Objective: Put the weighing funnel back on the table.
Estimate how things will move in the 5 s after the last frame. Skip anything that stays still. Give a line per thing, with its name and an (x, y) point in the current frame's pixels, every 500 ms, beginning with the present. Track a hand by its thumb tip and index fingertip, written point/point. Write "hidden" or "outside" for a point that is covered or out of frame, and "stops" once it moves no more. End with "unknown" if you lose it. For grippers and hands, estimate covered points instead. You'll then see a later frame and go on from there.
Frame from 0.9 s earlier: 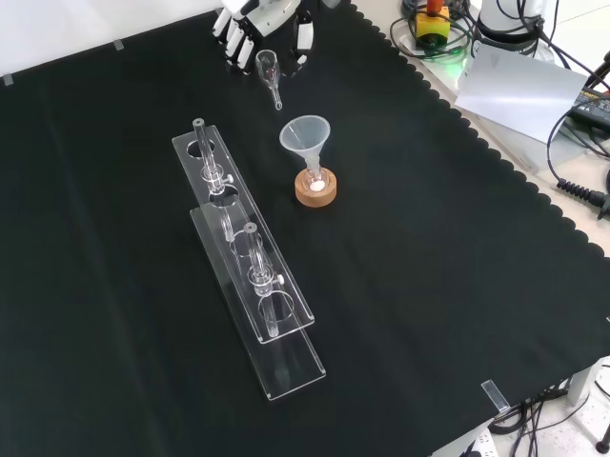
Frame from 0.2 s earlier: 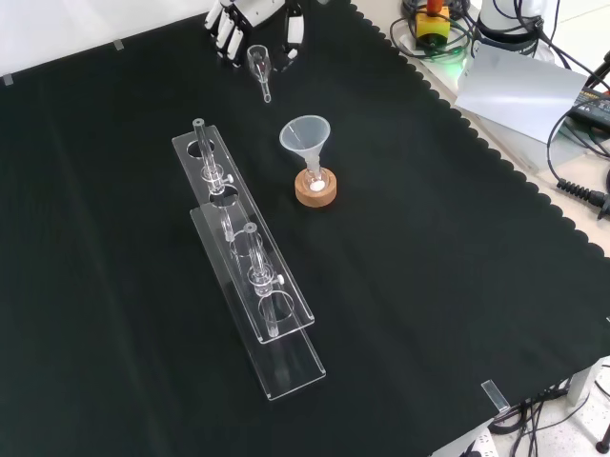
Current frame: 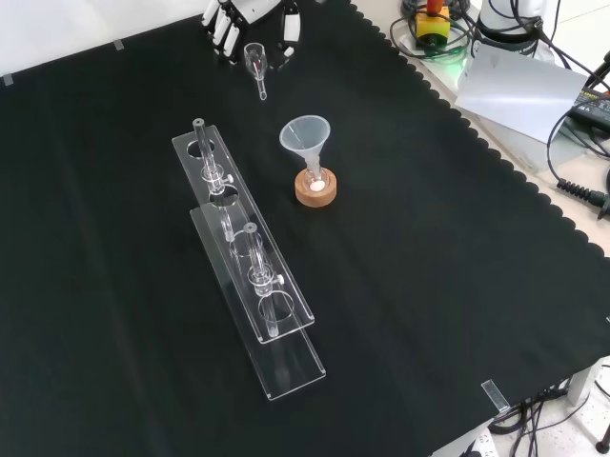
glass weighing funnel: (256, 66) (250, 88) (239, 106) (237, 119) (237, 131) (238, 141) (241, 150) (244, 157) (244, 160) stops
white five-fingered robot hand: (274, 66)/(234, 63) (266, 86)/(227, 84) (255, 103)/(217, 102) (253, 117)/(215, 115) (252, 130)/(214, 126) (252, 140)/(217, 135) (255, 149)/(222, 145) (257, 155)/(226, 152) (258, 158)/(227, 155) stops

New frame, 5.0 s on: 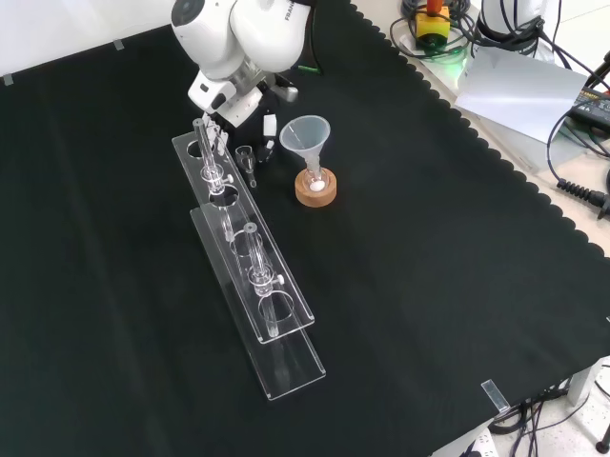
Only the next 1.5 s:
white five-fingered robot hand: (260, 160)/(229, 157) (266, 144)/(224, 142) (271, 129)/(219, 128) (275, 116)/(215, 116)

